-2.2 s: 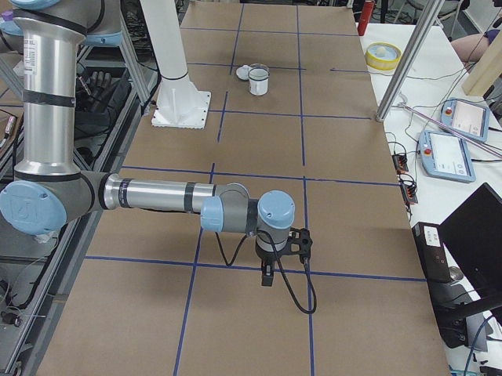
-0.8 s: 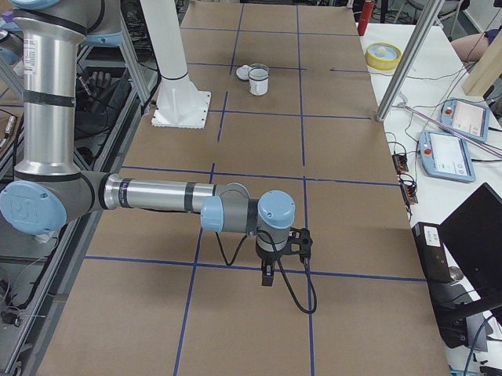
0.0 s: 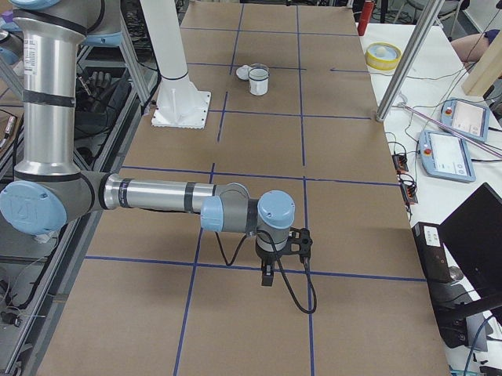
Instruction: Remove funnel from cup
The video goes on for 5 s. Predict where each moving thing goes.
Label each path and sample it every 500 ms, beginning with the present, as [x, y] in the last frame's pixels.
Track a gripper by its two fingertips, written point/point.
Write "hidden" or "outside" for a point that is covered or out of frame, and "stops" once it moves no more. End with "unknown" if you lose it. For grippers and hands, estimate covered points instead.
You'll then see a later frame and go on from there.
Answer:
clear glass funnel: [258, 72] [258, 72] [258, 72] [258, 72] [258, 72] [258, 72] [257, 69] [256, 65] [259, 62] [282, 63] [304, 63]
robot's left gripper: [280, 5]/[286, 9] [275, 32]/[284, 37] [269, 52]/[278, 60] [266, 63]/[274, 71] [263, 71]/[270, 79] [259, 76]/[265, 83] [259, 79]/[263, 84] [261, 80]/[261, 80] [261, 67]/[261, 67] [283, 55]/[283, 55] [309, 60]/[309, 59]

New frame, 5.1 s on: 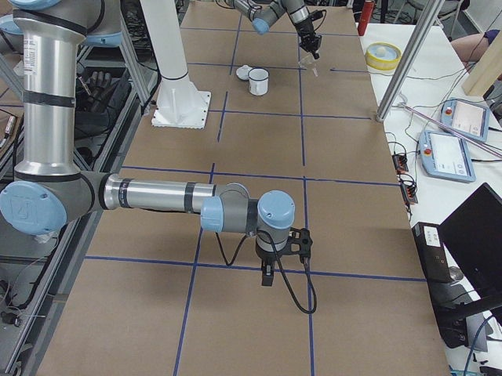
clear glass funnel: [308, 63] [315, 70] [319, 77] [316, 81] stops
robot's left gripper: [314, 61]/[314, 61] [327, 67]/[327, 67] [323, 71]/[324, 70] [320, 74]/[320, 74] [319, 75]/[320, 75] [310, 77]/[320, 71] [293, 72]/[302, 72] [270, 53]/[278, 57] [250, 54]/[258, 61] [242, 62]/[250, 70] [241, 66]/[248, 73]

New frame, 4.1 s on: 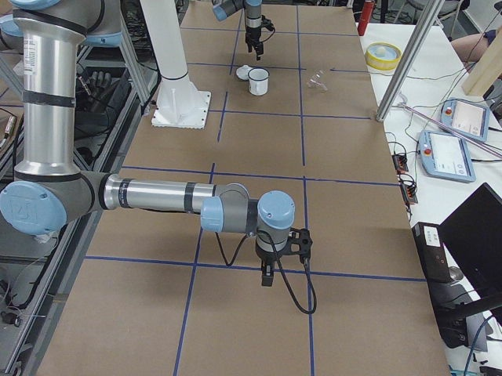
white lid with knob: [245, 73] [245, 73] [245, 73] [245, 73] [245, 73] [247, 65] [250, 54] [255, 56] [258, 64] [259, 69] [259, 70]
robot's left gripper: [249, 55]/[257, 62] [242, 63]/[249, 71] [241, 66]/[248, 74] [242, 68]/[247, 74] [243, 69]/[246, 73] [242, 66]/[245, 69] [244, 49]/[247, 52] [252, 53]/[256, 56] [257, 63]/[261, 66] [256, 65]/[261, 68] [255, 67]/[259, 70]

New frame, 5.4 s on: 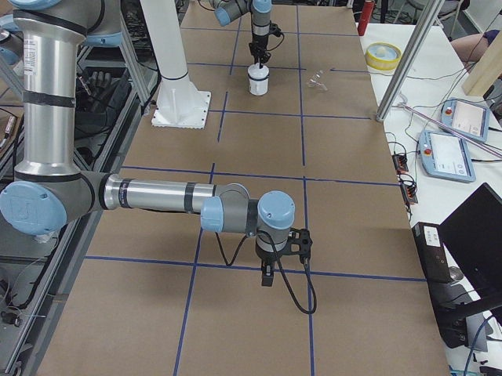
robot's left gripper: [255, 67]/[259, 70] [255, 68]/[259, 71] [255, 68]/[259, 72] [254, 68]/[259, 73] [257, 59]/[267, 68] [284, 27]/[289, 36] outside/[292, 2] outside outside outside outside

